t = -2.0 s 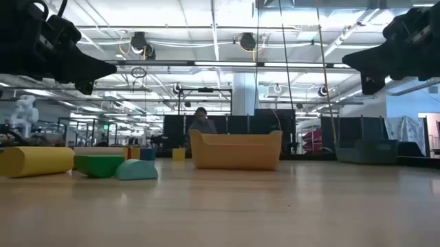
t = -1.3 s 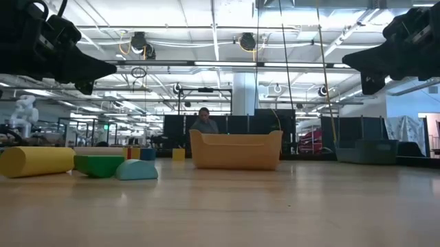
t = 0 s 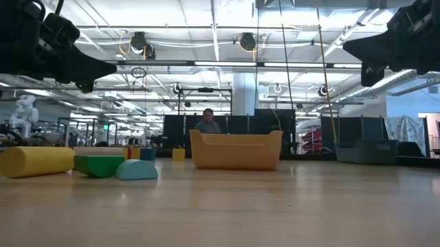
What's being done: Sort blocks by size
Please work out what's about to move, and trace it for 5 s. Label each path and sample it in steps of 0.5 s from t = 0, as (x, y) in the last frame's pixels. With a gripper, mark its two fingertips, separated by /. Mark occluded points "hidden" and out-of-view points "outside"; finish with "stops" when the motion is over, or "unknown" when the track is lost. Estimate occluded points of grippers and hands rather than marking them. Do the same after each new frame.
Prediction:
robot's left gripper: (116, 70)/(115, 70) (116, 68)/(116, 68) (121, 75)/(121, 75) (125, 97)/(126, 96) (142, 105)/(146, 105) (170, 126)/(172, 129) (170, 150)/(174, 153) (173, 149)/(180, 156) (173, 156)/(185, 159) (174, 156)/(184, 158) (189, 152)/(194, 150)
robot's right gripper: (344, 46)/(344, 46) (334, 61)/(333, 62) (313, 58)/(313, 65) (263, 73)/(268, 77) (254, 88)/(259, 90) (260, 100)/(263, 99) (262, 102)/(265, 102) (262, 103)/(266, 103) (262, 102)/(266, 103) (262, 103)/(267, 104) (260, 100)/(263, 100)

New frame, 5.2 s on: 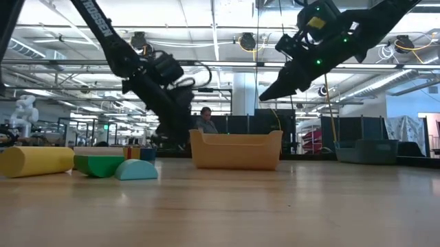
small yellow block: hidden (211, 96) (213, 91) (215, 86) (220, 86) (267, 95) (324, 115) hidden hidden hidden hidden
robot's left gripper: (196, 138)/(200, 134) (214, 102)/(214, 93) (218, 94)/(217, 83) (219, 92)/(218, 81) (219, 93)/(217, 77) (209, 102)/(210, 89) (201, 106)/(202, 96) (183, 126)/(188, 121) (164, 137)/(170, 136) (150, 140)/(154, 143) (149, 141)/(147, 146)
robot's right gripper: (259, 98)/(260, 97) (244, 71)/(245, 67) (224, 87)/(221, 78) (213, 96)/(209, 85) (216, 95)/(214, 91) (266, 102)/(267, 99) (340, 125)/(342, 122) (364, 143)/(369, 138) (348, 147)/(358, 140) (331, 124)/(342, 121) (319, 115)/(329, 116)

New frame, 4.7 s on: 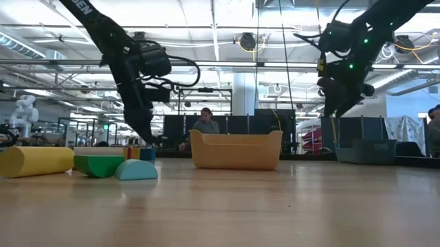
dark blue block: (148, 155) (152, 155) (157, 154) (162, 154) (163, 154) (164, 153) (197, 113) (216, 88) (222, 80) (224, 79) (232, 89)
robot's left gripper: (151, 139)/(150, 144) (147, 150)/(144, 155) (157, 152)/(155, 158) (166, 149)/(162, 155) (164, 155)/(161, 161) (167, 154)/(168, 156) (202, 114)/(203, 111) (219, 94)/(219, 87) (224, 88)/(224, 80) (226, 87)/(226, 78) (227, 91)/(228, 79)
robot's right gripper: (325, 118)/(336, 117) (317, 114)/(327, 115) (317, 114)/(327, 115) (317, 114)/(327, 115) (313, 112)/(323, 114) (278, 97)/(282, 102) (247, 98)/(247, 96) (234, 91)/(232, 80) (229, 84)/(225, 71) (221, 91)/(218, 79) (224, 93)/(223, 87)

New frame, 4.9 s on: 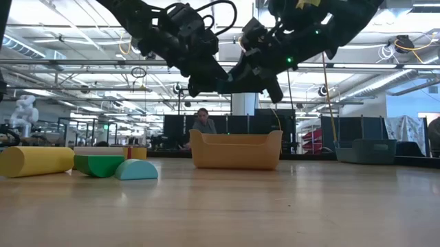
dark blue block: (225, 83) (256, 111) (303, 118) (344, 125) (361, 131) hidden hidden hidden hidden hidden hidden
robot's left gripper: (227, 89)/(227, 77) (212, 106)/(213, 97) (197, 121)/(199, 115) (180, 113)/(181, 107) (163, 114)/(167, 110) (159, 99)/(162, 94) (156, 100)/(159, 97) (150, 104)/(157, 103) (142, 124)/(151, 126) (134, 146)/(142, 148) (132, 152)/(138, 155)
robot's right gripper: (222, 91)/(221, 86) (256, 118)/(256, 113) (303, 124)/(305, 120) (347, 126)/(350, 123) (364, 133)/(368, 129) (365, 145)/(370, 141) (351, 145)/(359, 140) (317, 124)/(325, 122) (280, 93)/(287, 95) stops

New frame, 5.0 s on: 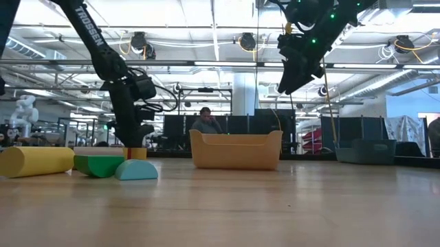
red block: (133, 154) (136, 154) (166, 134) (198, 103) (226, 75) (230, 67) (234, 61) (241, 66) (263, 77) (310, 95) (351, 113)
robot's left gripper: (132, 152)/(138, 155) (142, 152)/(147, 152) (168, 133)/(172, 131) (210, 102)/(213, 94) (227, 78)/(230, 68) (229, 72)/(232, 63) (234, 63)/(236, 52) (233, 65)/(237, 50) (226, 77)/(229, 61) (213, 101)/(219, 90) (208, 108)/(215, 99)
robot's right gripper: (279, 93)/(286, 94) (267, 86)/(274, 89) (254, 79)/(259, 83) (237, 76)/(241, 77) (231, 77)/(237, 72) (228, 66)/(236, 63) (228, 61)/(235, 58) (232, 62)/(237, 60) (254, 75)/(258, 72) (305, 95)/(309, 92) (350, 115)/(356, 112)

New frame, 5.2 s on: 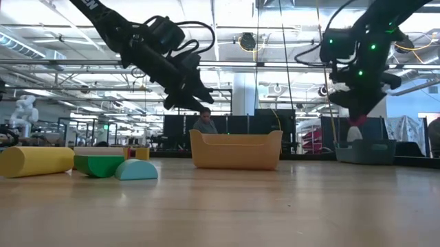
red block: (357, 119) (367, 130) hidden hidden hidden hidden hidden hidden hidden hidden hidden
small yellow block: (142, 154) (142, 154) (142, 154) (142, 154) (142, 154) (143, 154) (143, 154) (151, 148) (188, 121) (224, 91) (235, 75)
robot's left gripper: (205, 111)/(212, 103) (191, 125)/(198, 118) (166, 138)/(173, 137) (151, 127)/(154, 131) (142, 144)/(140, 149) (141, 153)/(140, 158) (145, 154)/(144, 156) (152, 150)/(153, 151) (198, 121)/(202, 118) (229, 91)/(233, 82) (239, 76)/(242, 66)
robot's right gripper: (355, 122)/(361, 119) (365, 139)/(371, 134) (360, 140)/(370, 133) (331, 131)/(341, 126) (313, 124)/(322, 122) (312, 123)/(321, 121) (312, 123)/(321, 121) (287, 114)/(294, 113) (256, 109)/(261, 106) (236, 88)/(243, 84) (238, 78)/(247, 74)

